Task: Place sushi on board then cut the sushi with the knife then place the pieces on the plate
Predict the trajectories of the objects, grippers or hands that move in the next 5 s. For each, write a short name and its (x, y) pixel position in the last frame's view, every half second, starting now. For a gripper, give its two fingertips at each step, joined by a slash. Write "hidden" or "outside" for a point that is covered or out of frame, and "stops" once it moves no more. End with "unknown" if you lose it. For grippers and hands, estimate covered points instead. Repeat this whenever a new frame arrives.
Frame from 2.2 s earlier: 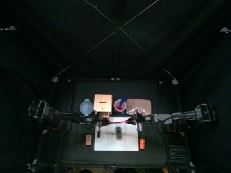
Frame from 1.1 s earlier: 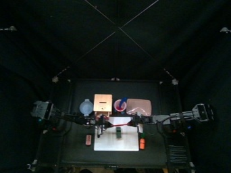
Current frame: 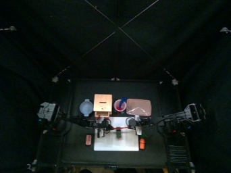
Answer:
red knife: (122, 128) (121, 129) (121, 130) (121, 130) (121, 129) (122, 131) (121, 133) stops
left gripper: (114, 129)/(114, 128) (114, 130)/(114, 129) (113, 131)/(113, 130) (113, 131)/(113, 130) (113, 129)/(113, 128) (113, 132)/(113, 131) (114, 134)/(114, 133) stops
right gripper: (127, 127)/(127, 128) (127, 128)/(127, 129) (126, 130)/(126, 131) (126, 129)/(126, 130) (125, 128)/(125, 129) (126, 130)/(126, 132) (125, 132)/(125, 133) stops

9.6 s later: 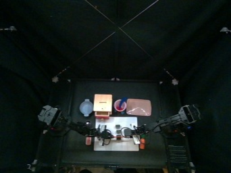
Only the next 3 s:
left gripper: (114, 138)/(114, 137) (114, 138)/(114, 137) (114, 138)/(114, 137) (114, 138)/(114, 136) (114, 137)/(114, 133) (115, 135)/(115, 126) (110, 130)/(110, 121)

